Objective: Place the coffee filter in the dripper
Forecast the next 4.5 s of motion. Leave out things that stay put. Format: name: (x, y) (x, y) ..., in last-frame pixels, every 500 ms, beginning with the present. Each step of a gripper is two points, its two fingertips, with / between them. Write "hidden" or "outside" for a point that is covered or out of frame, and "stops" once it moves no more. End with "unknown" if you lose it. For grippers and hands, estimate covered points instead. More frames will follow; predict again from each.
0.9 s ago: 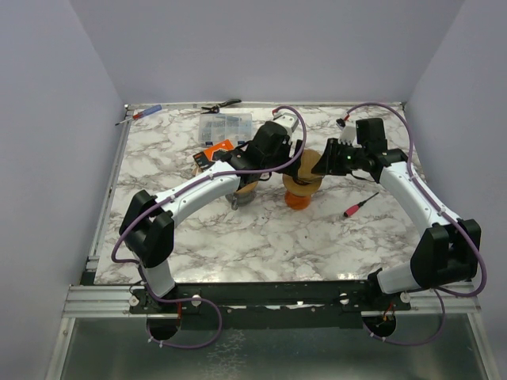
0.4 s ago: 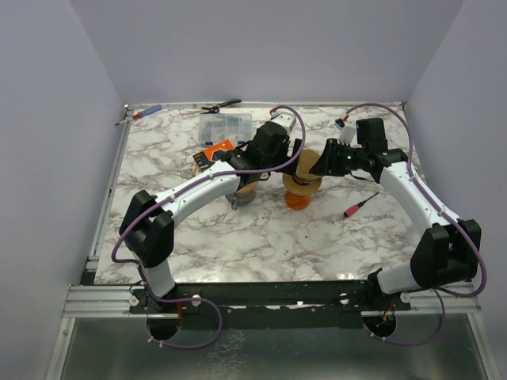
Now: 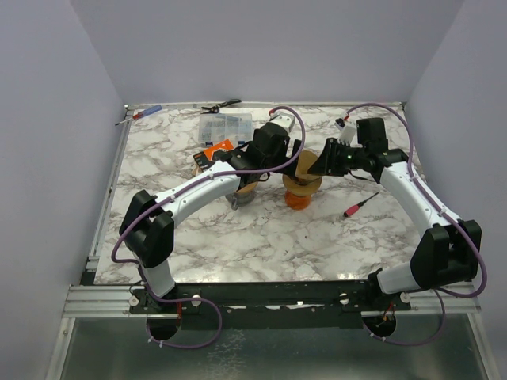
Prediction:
left gripper: (294, 176)/(292, 164) (293, 173)/(291, 160) (290, 170)/(288, 157) (272, 160)/(268, 144) (218, 150)/(203, 124) (197, 165)/(179, 138) (190, 190)/(140, 188) (187, 194)/(133, 200) (190, 188)/(142, 193) (193, 182)/(152, 185)
right gripper: (308, 172)/(317, 162) (308, 166)/(318, 157) (308, 162)/(320, 153) (311, 157)/(326, 145) (323, 145)/(345, 123) (351, 160)/(373, 136) (363, 184)/(414, 184) (362, 186)/(419, 189) (358, 185)/(412, 185) (354, 184)/(406, 180)

